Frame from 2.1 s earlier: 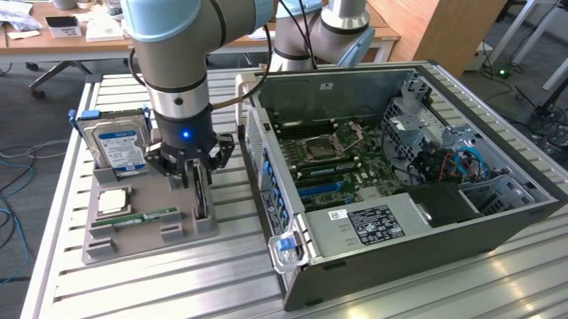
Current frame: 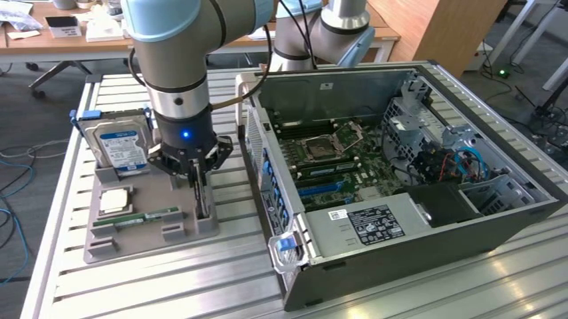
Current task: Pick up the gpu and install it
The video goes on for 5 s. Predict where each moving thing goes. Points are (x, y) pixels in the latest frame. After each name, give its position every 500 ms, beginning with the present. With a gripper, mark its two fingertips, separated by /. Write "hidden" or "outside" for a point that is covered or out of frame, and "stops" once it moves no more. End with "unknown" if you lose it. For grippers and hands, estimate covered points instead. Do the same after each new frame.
graphics card: (199, 183) (199, 183) (199, 183) (199, 183) (198, 180) (197, 176) (197, 173) (196, 168) (194, 159) (192, 150) (191, 141)
gripper: (204, 182)/(192, 184) (203, 182)/(193, 184) (203, 182)/(193, 184) (203, 182)/(193, 184) (203, 182)/(193, 184) (202, 180)/(193, 182) (202, 176)/(192, 177) (201, 170)/(191, 171) (199, 161)/(189, 163) (198, 152)/(187, 153) (197, 142)/(186, 143)

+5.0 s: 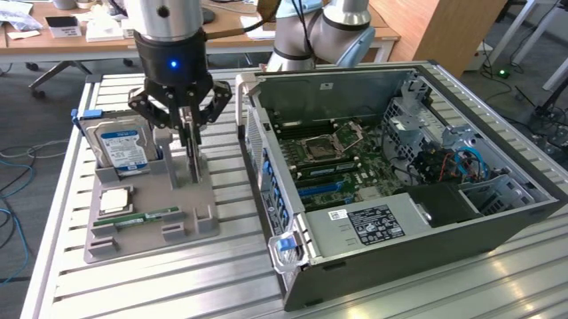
graphics card: (191, 141) (190, 132) (188, 123) (187, 114) (186, 105) (184, 99) (184, 95) (183, 94) (183, 94) (184, 93) (188, 93)
gripper: (197, 142)/(186, 143) (195, 131)/(184, 132) (193, 121)/(182, 122) (192, 113)/(180, 114) (191, 105)/(179, 106) (190, 98)/(177, 99) (190, 96)/(177, 97) stops

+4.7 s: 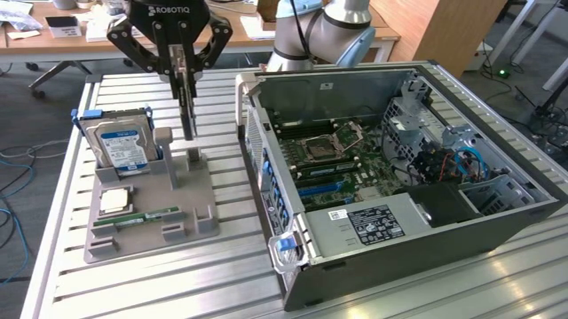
graphics card: (185, 93) (191, 92) (198, 92) (208, 91) (218, 91) (229, 90) (242, 90) (254, 89) (266, 89) (278, 88) (290, 88)
gripper: (191, 94)/(178, 95) (195, 94)/(183, 95) (203, 93)/(191, 94) (212, 93)/(200, 94) (222, 92)/(209, 93) (231, 91)/(219, 92) (241, 90)/(230, 91) (252, 89)/(241, 90) (264, 89)/(253, 89) (278, 87)/(267, 88) (291, 86)/(281, 87)

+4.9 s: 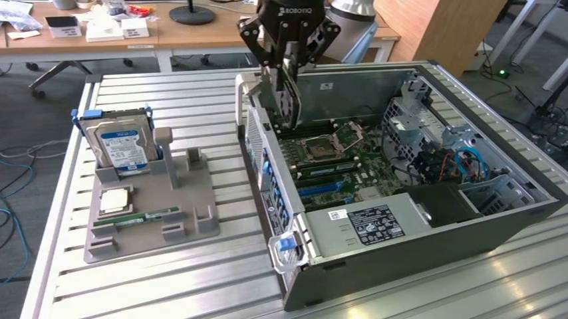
graphics card: (288, 88) (300, 87) (313, 86) (325, 86) (338, 85) (350, 84) (362, 83) (373, 82) (381, 81) (390, 81) (398, 80)
gripper: (289, 87)/(278, 87) (301, 86)/(291, 86) (314, 85)/(304, 85) (326, 84)/(317, 84) (342, 82)/(332, 83) (355, 81)/(345, 82) (366, 80)/(357, 81) (377, 80)/(368, 80) (387, 79)/(378, 80) (396, 78)/(387, 79) (404, 78)/(396, 78)

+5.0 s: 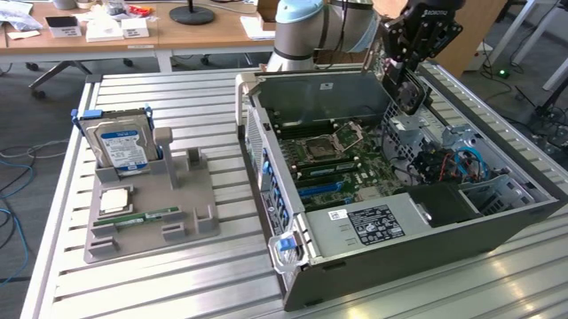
graphics card: (398, 80) (404, 79) (410, 79) stops
gripper: (404, 78)/(396, 78) (411, 77)/(403, 78) (418, 76)/(410, 77) stops

